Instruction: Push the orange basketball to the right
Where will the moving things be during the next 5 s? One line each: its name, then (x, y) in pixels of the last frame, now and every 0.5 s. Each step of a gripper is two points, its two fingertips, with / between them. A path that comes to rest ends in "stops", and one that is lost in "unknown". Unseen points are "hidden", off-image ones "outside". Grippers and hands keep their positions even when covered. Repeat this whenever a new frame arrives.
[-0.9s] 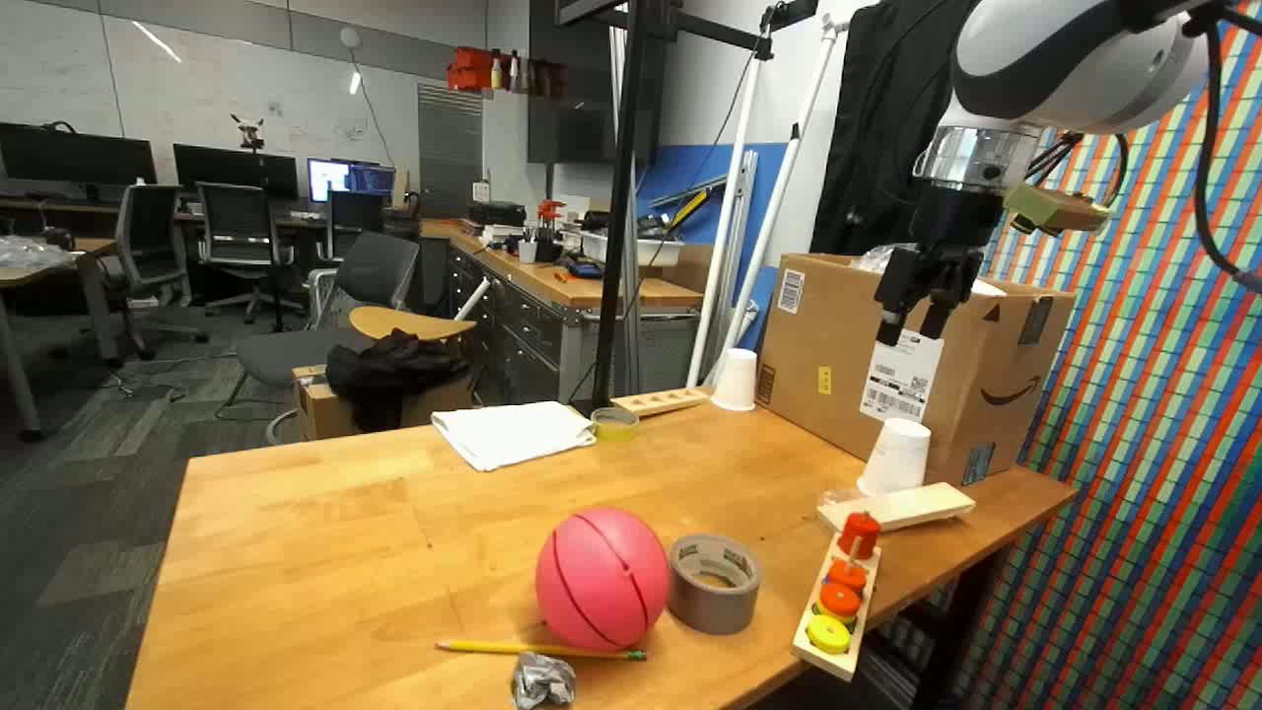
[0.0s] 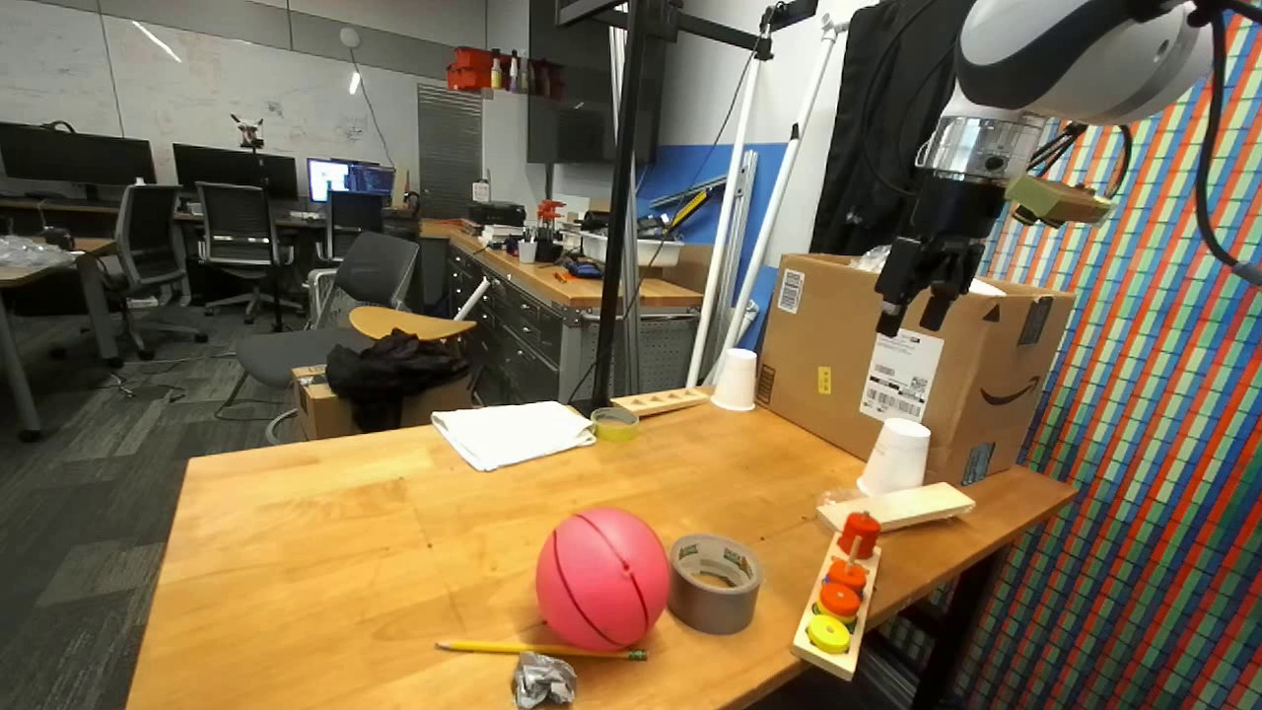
pinkish-orange basketball: (601, 578) (601, 578) (601, 578) (601, 578) (601, 578) (601, 578) (601, 578) (613, 562) (636, 527) (660, 492) (725, 492)
gripper: (929, 328)/(889, 335) (922, 334)/(883, 342) (827, 350)/(795, 369) (718, 400)/(684, 417) (651, 492)/(617, 508) (595, 585)/(559, 632) (573, 625)/(545, 702) (593, 635)/(571, 708) (689, 419)/(669, 449) (713, 418)/(685, 458) (675, 523)/(646, 589)

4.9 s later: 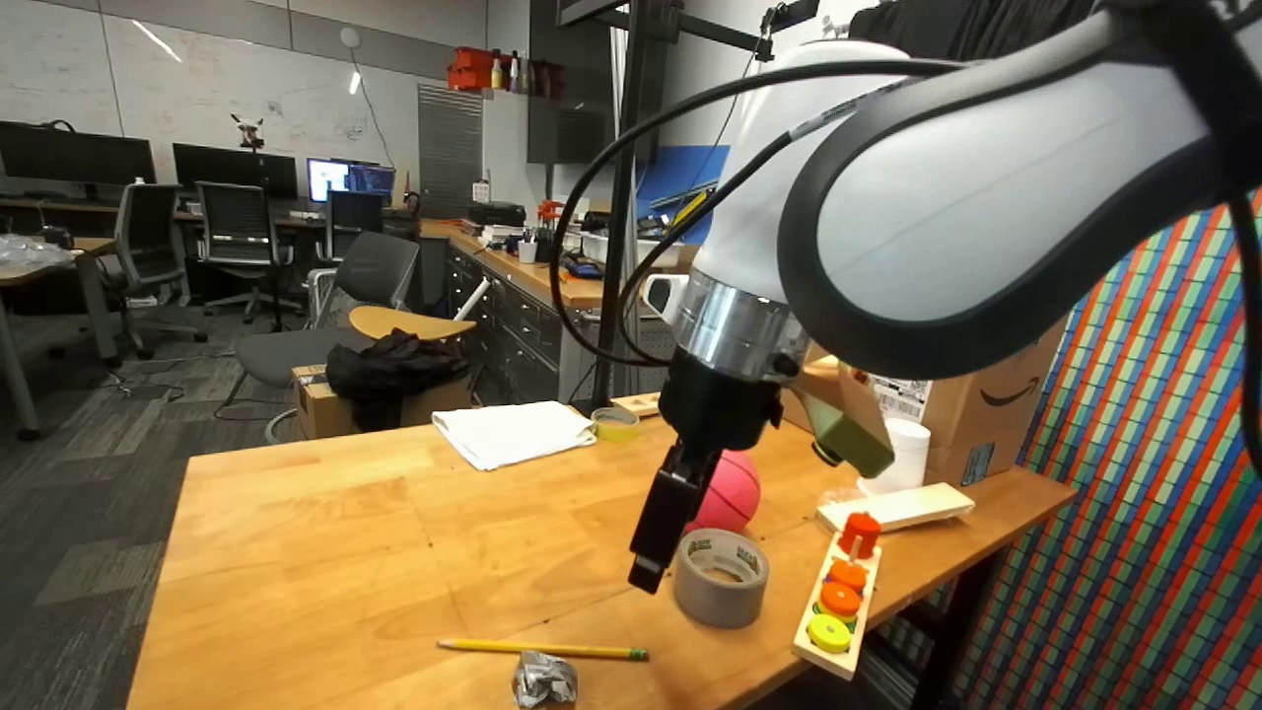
pinkish-orange basketball: (712, 491) (798, 498) (763, 481) (773, 492) (783, 498) (783, 493) (767, 485) (748, 475) (739, 453) (756, 432) (791, 428)
gripper: (675, 515)/(645, 580) (723, 547)/(692, 604) (782, 525)/(754, 576) (776, 516)/(763, 569) (792, 523)/(788, 574) (813, 528)/(815, 577) (794, 502)/(797, 545) (770, 479)/(772, 513) (731, 397)/(728, 423) (715, 363)/(713, 393) (674, 378)/(673, 410)

